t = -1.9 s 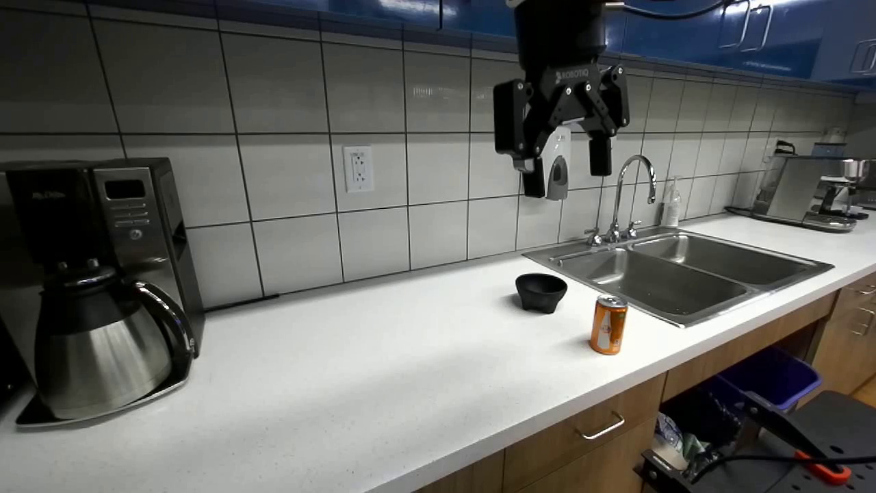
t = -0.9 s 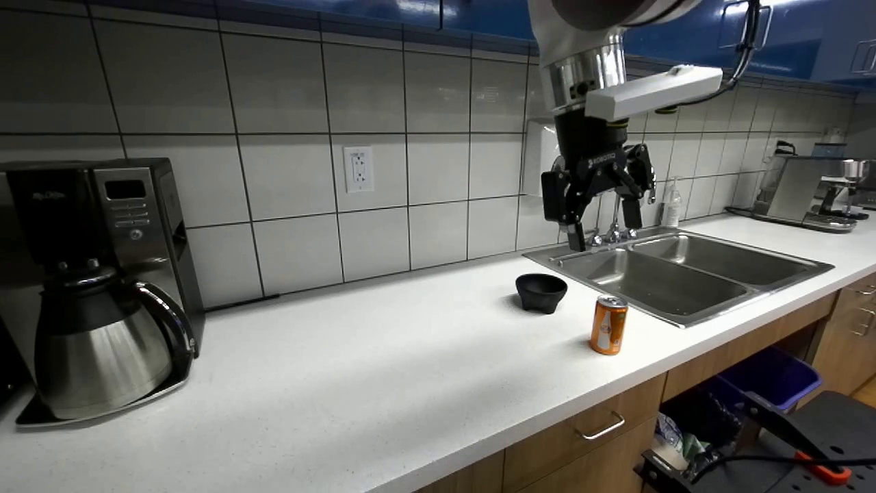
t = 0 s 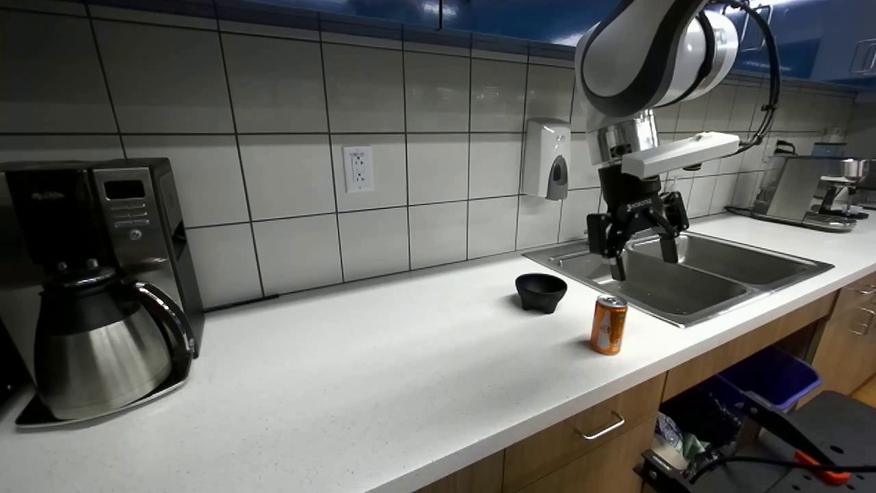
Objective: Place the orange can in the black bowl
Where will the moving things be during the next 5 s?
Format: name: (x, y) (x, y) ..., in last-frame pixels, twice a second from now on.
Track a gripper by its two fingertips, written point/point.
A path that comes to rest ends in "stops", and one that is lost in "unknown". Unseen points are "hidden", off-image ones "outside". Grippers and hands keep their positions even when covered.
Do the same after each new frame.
gripper: (667, 262)/(622, 279) (667, 268)/(628, 285) (642, 280)/(608, 297) (631, 287)/(600, 304) (631, 288)/(599, 305) (631, 288)/(599, 305) (626, 293)/(595, 310) (626, 299)/(596, 316) (625, 301)/(596, 318) (626, 307)/(598, 325) (622, 316)/(603, 329)

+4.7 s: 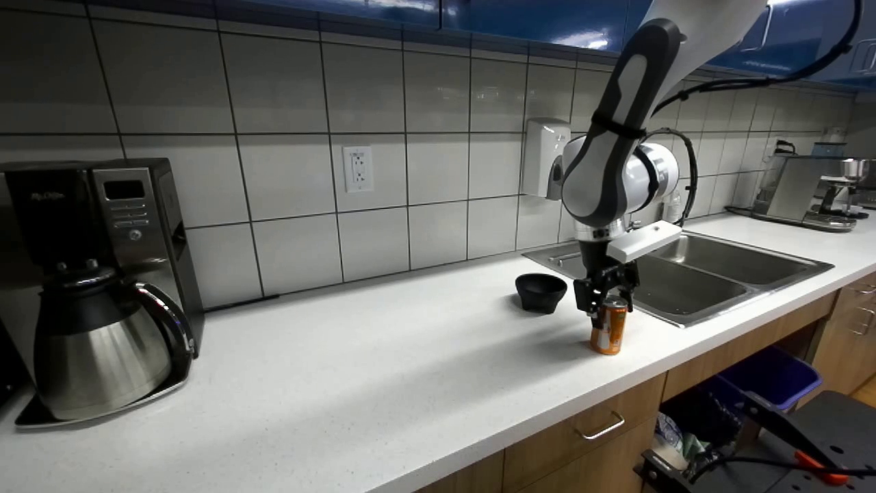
orange can: (608, 325) (608, 325) (596, 297) (584, 268) (565, 261) (552, 265) (550, 271) (550, 278) stops
gripper: (626, 311)/(600, 328) (622, 316)/(603, 328) (616, 290)/(594, 298) (599, 264)/(576, 270) (581, 258)/(558, 262) (567, 263)/(545, 268) (564, 271)/(542, 277) (564, 275)/(542, 280) (567, 269)/(537, 277) (576, 257)/(544, 264) (605, 257)/(569, 265)

